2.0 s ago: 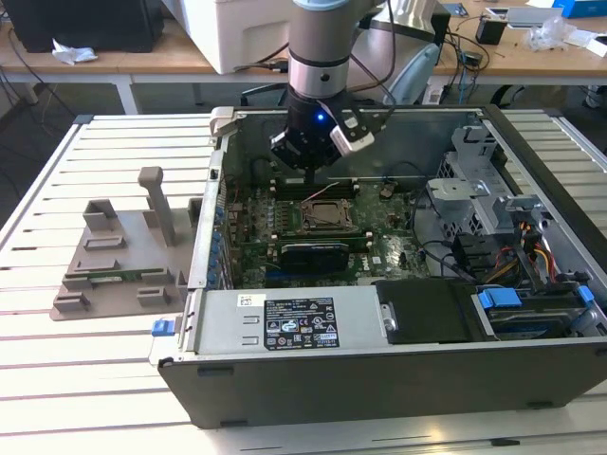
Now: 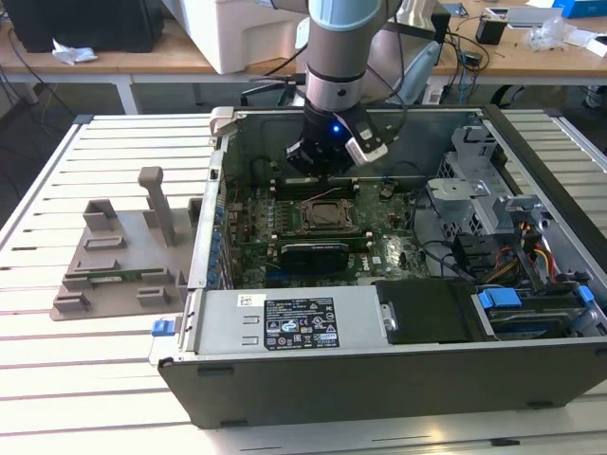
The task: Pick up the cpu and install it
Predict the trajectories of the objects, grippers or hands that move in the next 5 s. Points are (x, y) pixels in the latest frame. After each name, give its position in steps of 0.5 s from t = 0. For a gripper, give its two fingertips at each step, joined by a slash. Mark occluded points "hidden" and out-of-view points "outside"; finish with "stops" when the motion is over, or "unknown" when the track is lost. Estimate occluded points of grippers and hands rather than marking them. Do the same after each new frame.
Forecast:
gripper: (320, 190)/(320, 190) (331, 194)/(331, 194) (333, 195)/(333, 195) (334, 196)/(333, 196) (334, 197)/(334, 197) (334, 195)/(334, 195) (336, 197)/(336, 197) (338, 205)/(338, 205) (340, 193)/(339, 193) (341, 180)/(341, 180) (342, 173)/(342, 174)

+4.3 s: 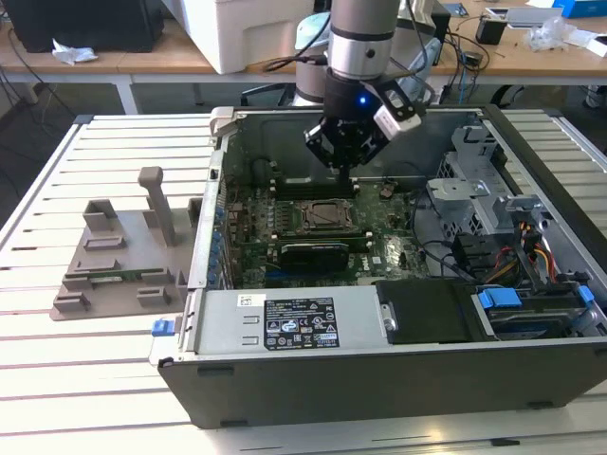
gripper: (341, 185)/(340, 185) (342, 175)/(342, 175) (343, 171)/(342, 171) (343, 168)/(342, 168) (343, 168)/(342, 168) (343, 168)/(342, 168) (343, 169)/(343, 169) (344, 175)/(344, 175) (343, 167)/(342, 167) (342, 175)/(341, 175) (343, 187)/(342, 187)

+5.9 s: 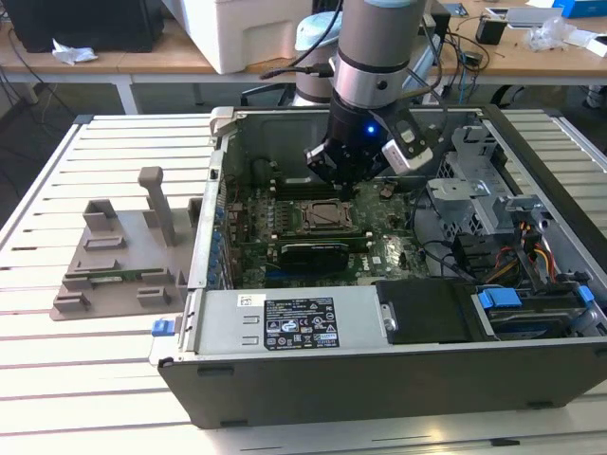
gripper: (343, 199)/(342, 199) (342, 204)/(342, 204) (342, 208)/(342, 208) (342, 213)/(342, 213) (337, 218)/(337, 218) (323, 224)/(323, 224) (313, 230)/(313, 230) (298, 234)/(298, 234) (295, 233)/(295, 233) (297, 230)/(297, 230) (298, 228)/(298, 228)

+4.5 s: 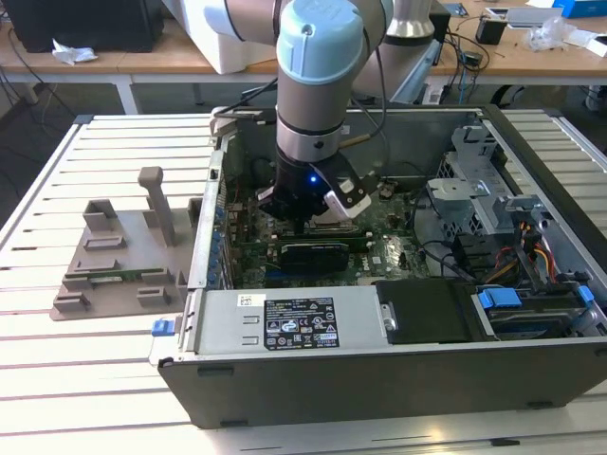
gripper: (297, 230)/(297, 230) (298, 228)/(298, 228) (299, 228)/(298, 228) (300, 227)/(300, 228) (305, 215)/(305, 215) (314, 207)/(313, 207) (323, 199)/(322, 200) (325, 197)/(324, 197) (325, 191)/(325, 191) (326, 194)/(326, 194) (328, 202)/(327, 202)

